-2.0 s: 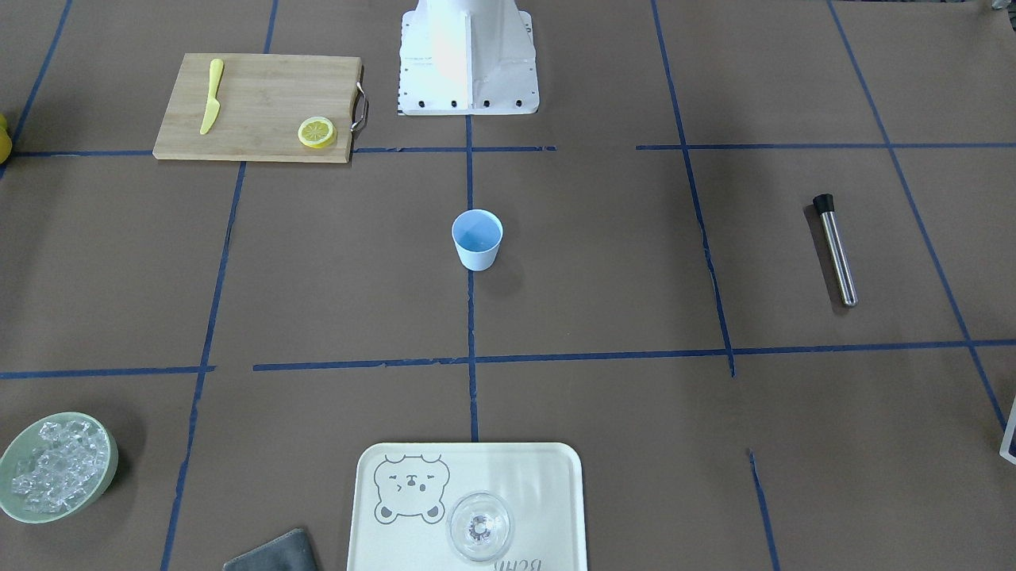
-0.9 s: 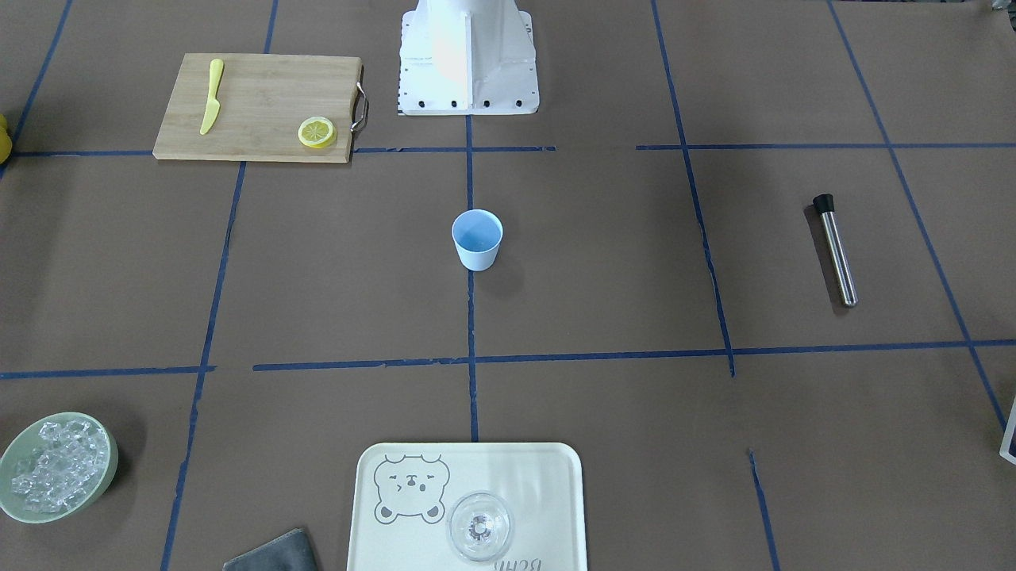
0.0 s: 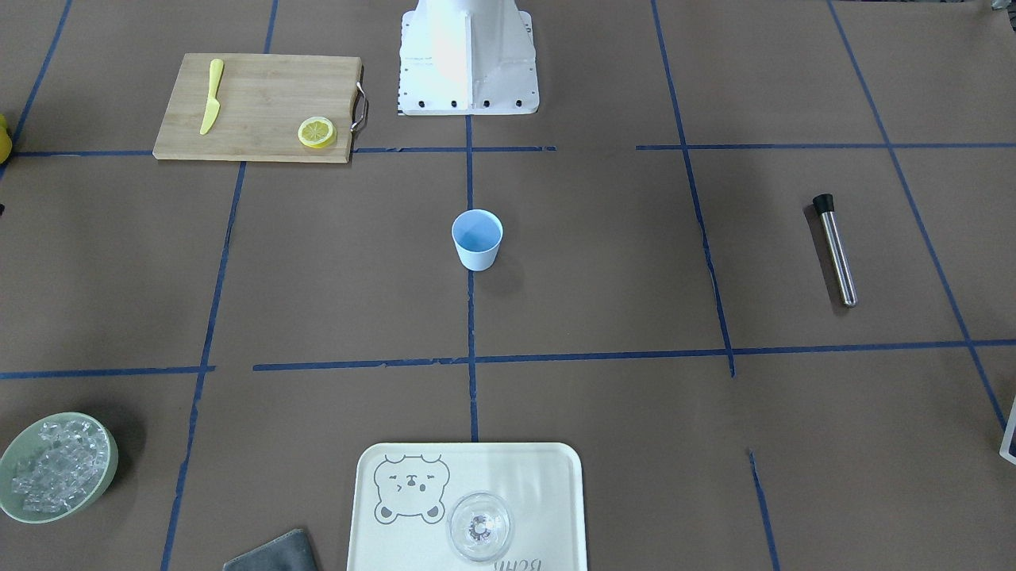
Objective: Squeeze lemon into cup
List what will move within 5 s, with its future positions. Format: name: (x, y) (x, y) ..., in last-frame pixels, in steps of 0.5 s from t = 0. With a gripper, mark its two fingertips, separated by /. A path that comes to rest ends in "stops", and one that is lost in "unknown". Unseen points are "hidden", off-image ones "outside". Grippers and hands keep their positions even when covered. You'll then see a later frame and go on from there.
robot's left gripper: outside outside/(976, 231) (984, 254)/(922, 245) (966, 275)/(906, 268) (969, 285)/(909, 278) stops
robot's right gripper: (4, 214)/outside (146, 193)/(83, 194) (253, 157)/(195, 155) (323, 132)/(271, 129) (341, 127)/(292, 123) (346, 134)/(298, 132) (332, 137)/(285, 134) (337, 131)/(290, 129) (338, 130)/(292, 128) (338, 130)/(293, 128) (331, 133)/(300, 131)

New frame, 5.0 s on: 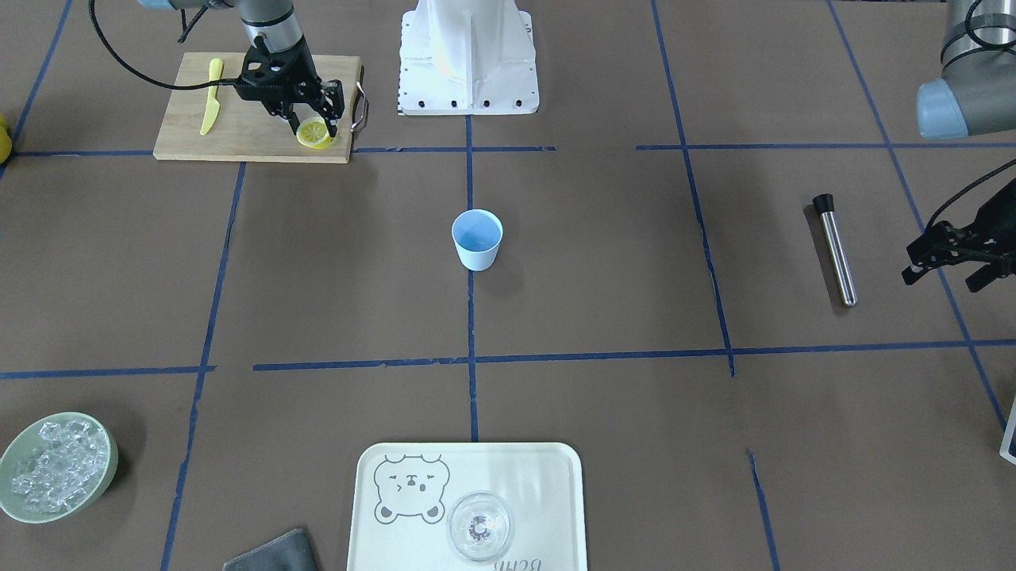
lemon slice: (313, 130) (313, 130) (313, 130) (313, 131) (313, 131) (337, 139) (395, 155) (447, 173) (465, 198) (470, 221) (475, 244)
robot's right gripper: (331, 133)/(300, 131) (330, 131)/(300, 130) (329, 128)/(303, 127) (330, 124)/(303, 123) (326, 126)/(299, 125) (344, 130)/(317, 130) (420, 144)/(391, 142) (465, 172)/(435, 169) (482, 198)/(451, 194) (494, 225)/(463, 221) (496, 228)/(457, 222)

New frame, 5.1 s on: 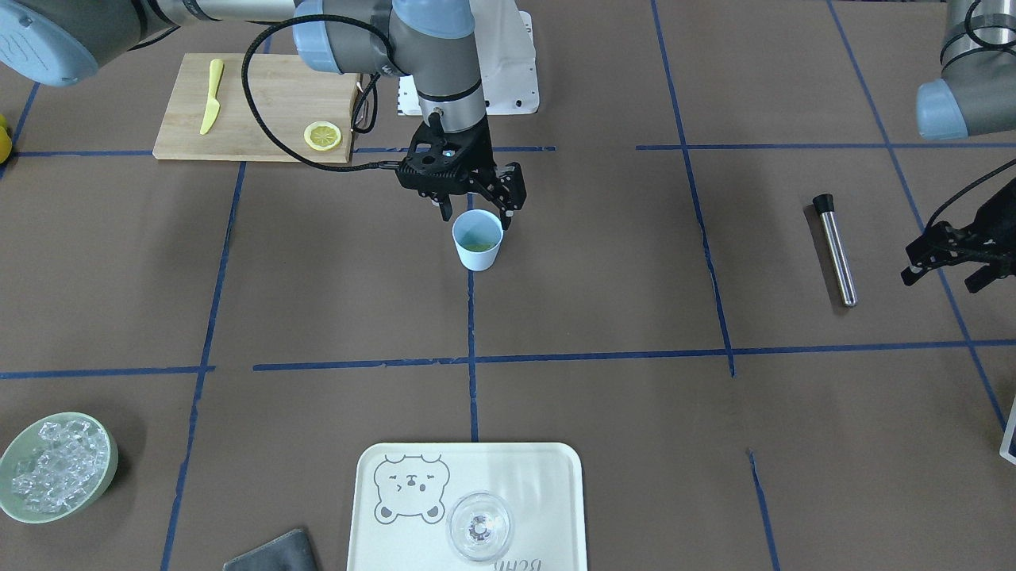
steel muddler with black tip: (835, 249) (835, 249) (835, 249) (835, 249) (835, 249) (835, 249) (842, 257) (874, 285) (905, 312) (821, 274) (737, 236)
robot's left gripper: (967, 288)/(907, 280) (940, 288)/(883, 283) (887, 283)/(835, 281) (878, 274)/(827, 273) (868, 268)/(819, 267) (857, 270)/(821, 270) (844, 270)/(829, 269) (873, 288)/(855, 287) (924, 328)/(899, 328) (873, 327)/(844, 325) (751, 263)/(722, 256)
robot's right gripper: (502, 225)/(450, 218) (494, 221)/(437, 213) (411, 232)/(348, 225) (308, 263)/(237, 259) (249, 276)/(172, 276) (240, 278)/(162, 278) (225, 280)/(146, 280) (180, 286)/(99, 285) (63, 271)/outside outside outside

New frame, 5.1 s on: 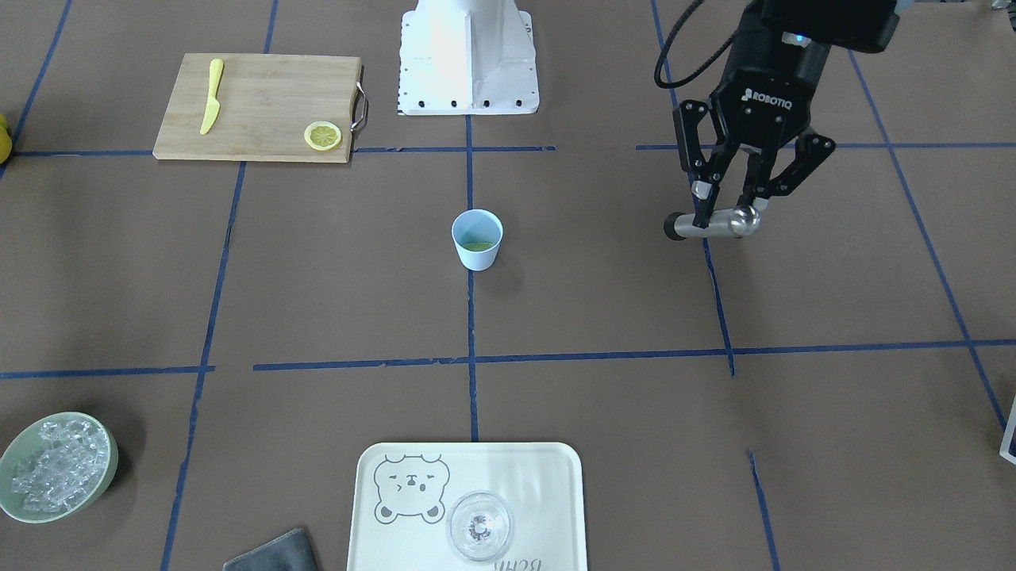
steel muddler with black tip: (713, 225) (650, 198) (587, 171) (555, 176) (522, 180) (493, 186) (490, 198) (487, 208) (484, 217) (481, 222) (480, 197)
robot's left gripper: (732, 238)/(703, 230) (678, 201)/(650, 194) (607, 180)/(582, 170) (567, 194)/(544, 185) (512, 183)/(490, 174) (502, 191)/(482, 183) (500, 202)/(479, 195) (497, 208)/(477, 202) (490, 221)/(471, 215) (489, 225)/(470, 219) (486, 218)/(467, 211)

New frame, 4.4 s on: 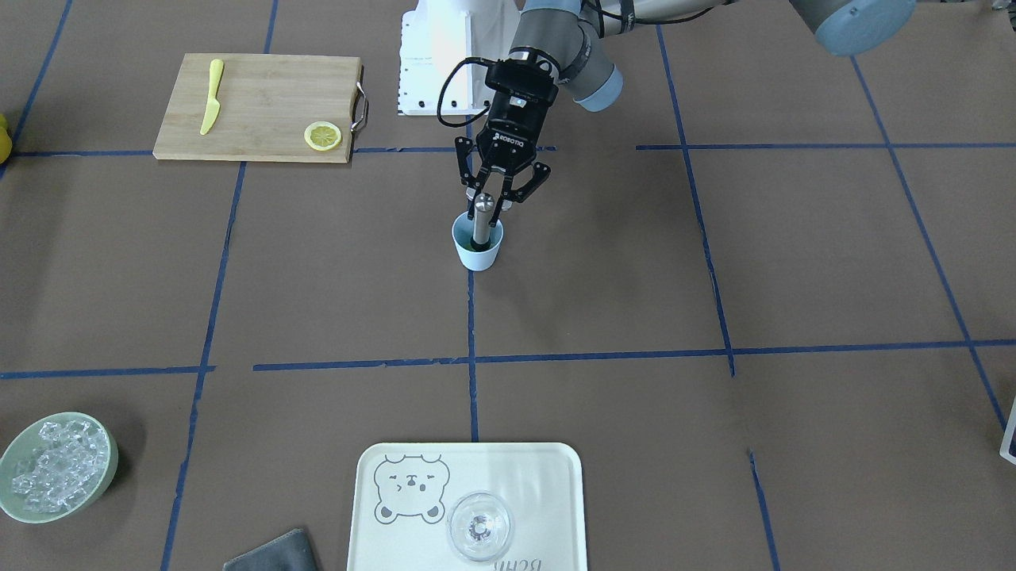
steel muddler with black tip: (481, 225) (480, 200) (480, 175) (486, 155) (529, 167) (572, 178) (619, 190) (676, 204) (733, 219) (783, 230) (824, 238)
robot's left gripper: (489, 225)/(471, 219) (487, 221)/(468, 215) (477, 179)/(456, 170) (495, 160)/(472, 151) (542, 206)/(520, 199) (591, 200)/(570, 192) (615, 187)/(595, 178) (637, 171)/(620, 163) (723, 220)/(705, 217) (808, 253)/(791, 254) (838, 260)/(821, 262)

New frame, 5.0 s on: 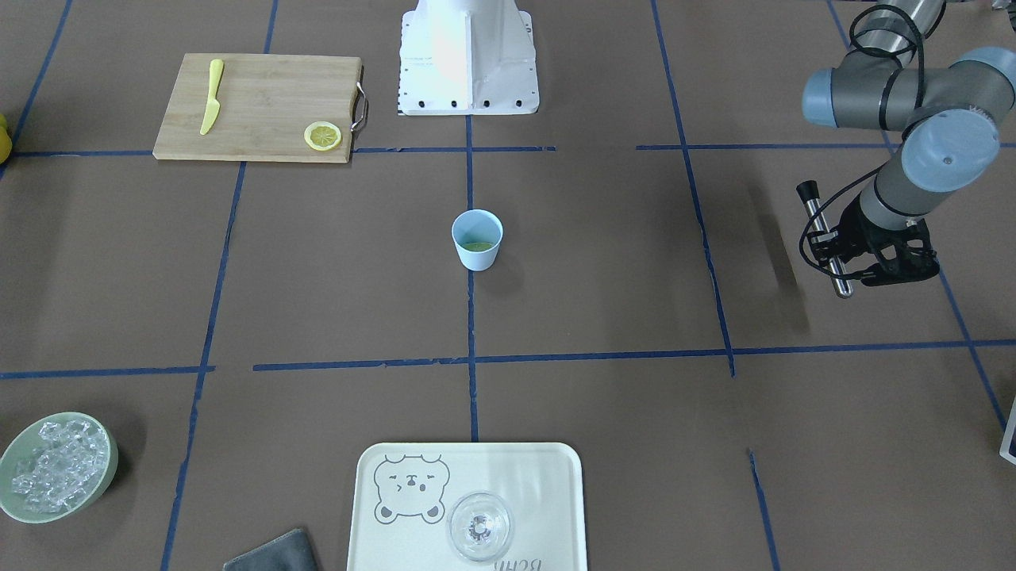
steel muddler with black tip: (824, 238) (822, 247) (820, 256) (814, 263) stops
robot's left gripper: (838, 260)/(821, 262) (836, 274)/(819, 276) (833, 280)/(816, 281) (847, 276)/(803, 281) (844, 277)/(788, 281) (824, 288)/(764, 287) (917, 286)/(845, 282) outside/(990, 255) outside outside outside

